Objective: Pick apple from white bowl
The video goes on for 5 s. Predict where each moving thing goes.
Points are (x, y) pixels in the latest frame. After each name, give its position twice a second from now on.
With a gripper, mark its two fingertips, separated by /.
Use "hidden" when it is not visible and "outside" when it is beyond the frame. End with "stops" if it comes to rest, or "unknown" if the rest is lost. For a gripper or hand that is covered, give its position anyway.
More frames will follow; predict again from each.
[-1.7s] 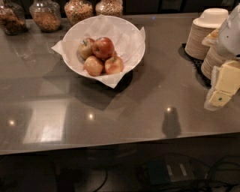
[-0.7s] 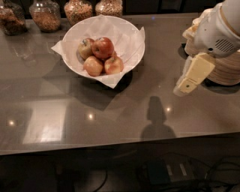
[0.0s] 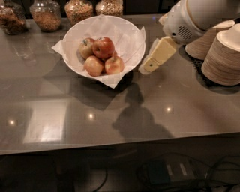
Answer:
robot gripper: (142, 71)/(160, 21) (127, 63)/(144, 17) (117, 59)/(134, 17) (110, 57)/(126, 18) (102, 56)/(118, 19) (99, 56)/(112, 26) (96, 56)/(106, 32) (96, 55)/(104, 37) (96, 56)/(103, 37) (97, 56)/(104, 37) (98, 55)/(105, 37)

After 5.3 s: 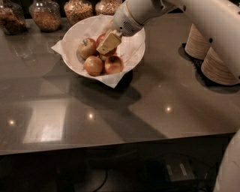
red apple: (106, 45) (109, 46) (112, 45) (117, 50) (123, 49) stops
robot gripper: (99, 51)/(104, 32) (104, 50)/(106, 31) (110, 47)/(109, 28) (115, 35)/(112, 32) (115, 33)/(112, 30) (119, 37)/(116, 33) (123, 50)/(119, 25) (130, 58)/(122, 12) (132, 58)/(123, 8) (134, 55)/(121, 9) (134, 50)/(118, 14)

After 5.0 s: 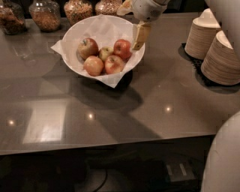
robot gripper: (134, 50)/(118, 14) (134, 50)/(117, 18) (133, 51)/(117, 22) (132, 52)/(117, 27) (131, 54)/(117, 29) (129, 55)/(116, 31) (128, 56)/(116, 32) (127, 58)/(115, 35) (127, 60)/(115, 37) (126, 60)/(115, 39) (125, 59)/(116, 41)

